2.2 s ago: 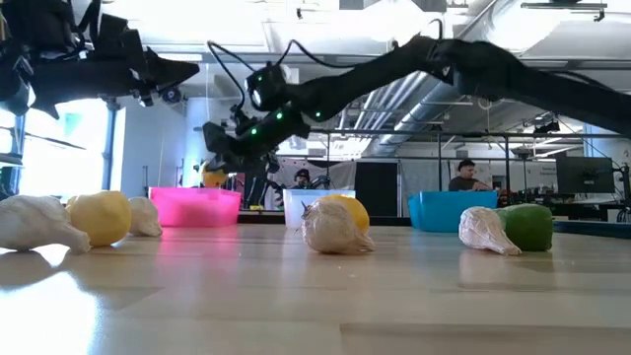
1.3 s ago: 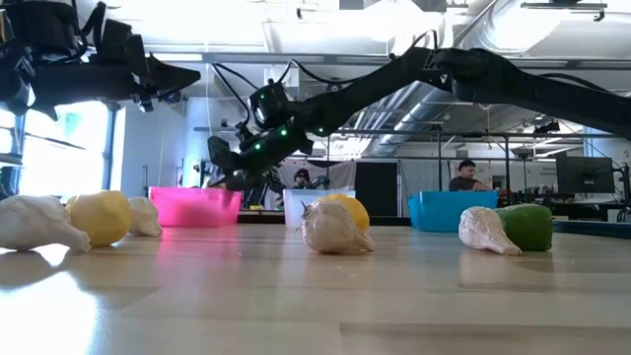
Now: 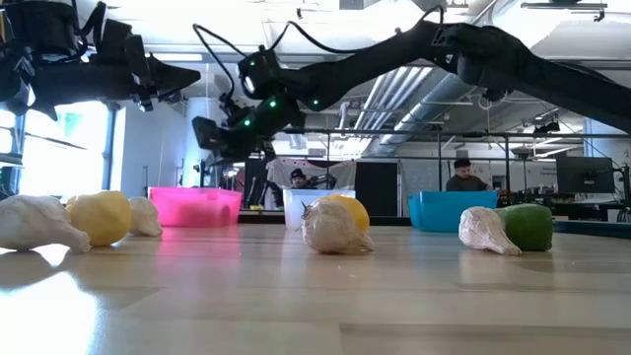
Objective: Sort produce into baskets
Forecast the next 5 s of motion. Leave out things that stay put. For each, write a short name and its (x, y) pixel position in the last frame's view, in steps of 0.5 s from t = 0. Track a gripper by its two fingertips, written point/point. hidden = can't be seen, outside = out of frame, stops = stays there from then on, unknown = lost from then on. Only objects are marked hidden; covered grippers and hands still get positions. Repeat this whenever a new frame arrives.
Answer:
garlic bulb: (332, 228) (332, 228) (332, 228) (332, 228) (332, 228) (332, 228) (332, 228) (331, 228) (335, 218) (339, 151) (269, 233)
robot's left gripper: (203, 76)/(203, 76) (203, 76)/(203, 76) (213, 98)/(213, 98) (225, 79)/(225, 79) (271, 111)/(265, 106) (324, 135)/(329, 116) (307, 197)/(329, 180) (310, 222)/(336, 207) (313, 225)/(323, 219) (310, 121)/(312, 117) (280, 128)/(279, 126)
robot's right gripper: (206, 163)/(206, 163) (226, 170)/(226, 170) (316, 158)/(316, 158) (399, 144)/(399, 144) (400, 146)/(400, 146) (401, 147)/(401, 147) (401, 147)/(401, 147) (400, 146)/(400, 146) (401, 147)/(401, 147) (391, 124)/(392, 126) (387, 102)/(384, 114)

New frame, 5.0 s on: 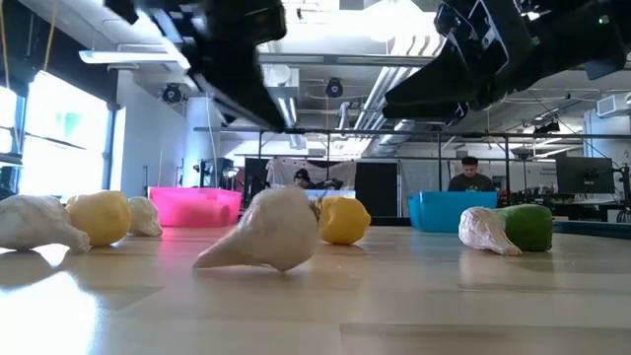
garlic bulb: (269, 233) (134, 242) (154, 239) (227, 236) (257, 235) (288, 234) (357, 169) (377, 93) (368, 59) (364, 55) (371, 60)
robot's left gripper: (280, 128)/(279, 126) (187, 171)/(159, 161) (148, 229)/(27, 250) (246, 222)/(176, 239) (276, 221)/(227, 229) (288, 256)/(257, 269) (329, 199)/(328, 199) (363, 117)/(363, 117) (353, 79)/(353, 79) (353, 74)/(353, 73) (355, 87)/(352, 73)
robot's right gripper: (387, 102)/(384, 114) (380, 108)/(380, 119) (385, 103)/(384, 116) (395, 93)/(396, 109) (395, 93)/(396, 108) (396, 93)/(397, 109) (402, 80)/(399, 102) (378, 42)/(378, 70) (359, 41)/(357, 60) (357, 55)/(356, 66) (357, 48)/(356, 55)

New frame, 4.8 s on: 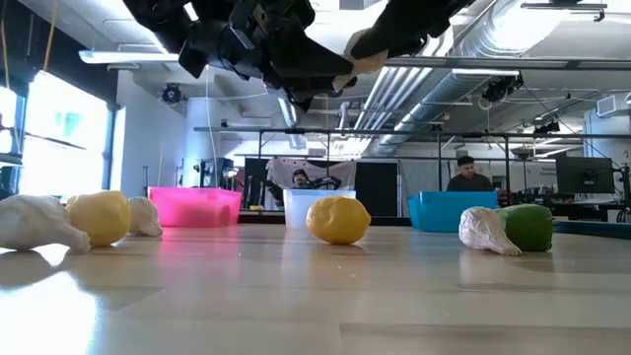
garlic bulb: (364, 54) (382, 69) (401, 87) (422, 120) (433, 163) (438, 184) hidden hidden hidden hidden hidden
robot's left gripper: (355, 79)/(351, 69) (354, 89)/(351, 75) (329, 100)/(324, 87) (327, 80)/(322, 67) (327, 80)/(322, 67) (327, 82)/(322, 69) (326, 82)/(321, 68) (326, 84)/(321, 71) (325, 87)/(321, 76) (323, 90)/(321, 84) (323, 88)/(323, 88)
robot's right gripper: (357, 58)/(356, 63) (368, 43)/(370, 49) (393, 96)/(399, 95) (419, 126)/(426, 124) (429, 170)/(436, 168) (439, 199)/(446, 196) (442, 216)/(452, 210) (432, 205)/(445, 198) (405, 178)/(406, 177) (398, 167)/(398, 167) (391, 156)/(391, 156)

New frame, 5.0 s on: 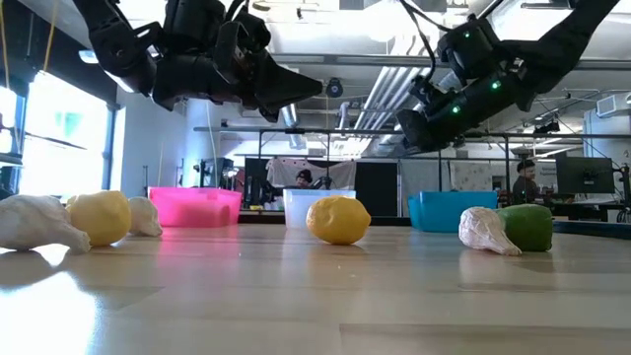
robot's left gripper: (323, 88)/(323, 88) (329, 98)/(329, 98) (321, 123)/(321, 123) (316, 126)/(316, 126) (315, 130)/(315, 130) (317, 127)/(317, 127) (311, 127)/(311, 127) (304, 132)/(304, 132) (307, 134)/(307, 134) (320, 125)/(320, 125) (322, 128)/(322, 128)
robot's right gripper: (391, 156)/(391, 156) (388, 152)/(388, 152) (388, 153)/(388, 153) (387, 155)/(387, 155) (382, 154)/(382, 154) (374, 147)/(374, 147) (371, 138)/(371, 138) (370, 137)/(370, 137) (373, 139)/(374, 139) (424, 143)/(426, 150) (461, 156)/(464, 167)

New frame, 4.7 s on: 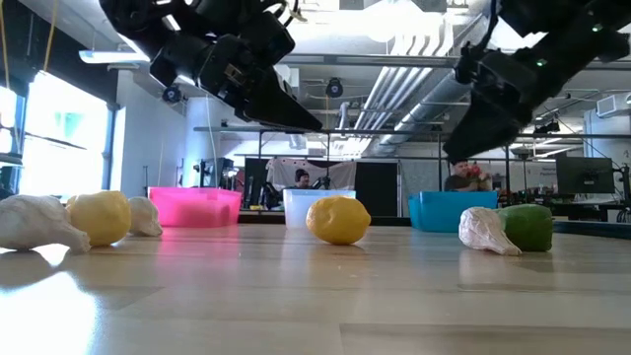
green lime: (527, 228) (527, 228) (527, 228) (527, 228) (527, 228) (527, 228) (527, 228) (529, 199) (369, 147) (327, 169) (317, 184)
robot's left gripper: (320, 127)/(320, 127) (324, 122)/(324, 122) (322, 122)/(322, 122) (320, 125)/(320, 125) (319, 127)/(319, 127) (318, 129)/(318, 129) (317, 129)/(317, 129) (307, 124)/(307, 124) (299, 103)/(299, 103) (298, 105)/(298, 105) (292, 120)/(292, 120)
robot's right gripper: (446, 151)/(449, 161) (477, 157)/(476, 170) (513, 156)/(502, 164) (534, 184)/(519, 183) (531, 198)/(516, 195) (532, 212)/(515, 209) (534, 242)/(511, 233) (528, 205)/(515, 207) (343, 142)/(348, 146) (319, 165)/(328, 168) (300, 179)/(309, 182)

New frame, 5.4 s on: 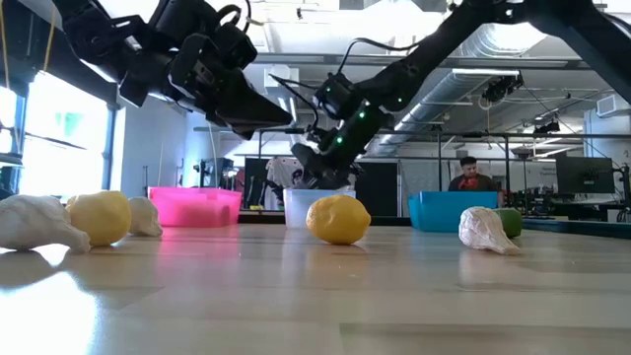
garlic bulb: (35, 224) (35, 224) (35, 224) (35, 224) (35, 224) (35, 224) (14, 214) (173, 105) (289, 41) (294, 34) (295, 28)
robot's left gripper: (291, 120)/(291, 120) (290, 120)/(290, 120) (243, 98)/(243, 98) (136, 116)/(134, 115) (63, 159)/(22, 145) (52, 220)/outside (17, 226)/outside (174, 120)/(162, 109) (294, 56)/(286, 41) (302, 50)/(293, 36) (307, 36)/(298, 23)
robot's right gripper: (299, 196)/(311, 198) (299, 194)/(316, 196) (319, 169)/(321, 170) (353, 159)/(354, 159) (354, 158)/(354, 158) (355, 158)/(355, 158) (353, 160)/(353, 160) (334, 148)/(335, 149) (314, 62)/(316, 72) (322, 22)/(319, 37) outside/(312, 5)

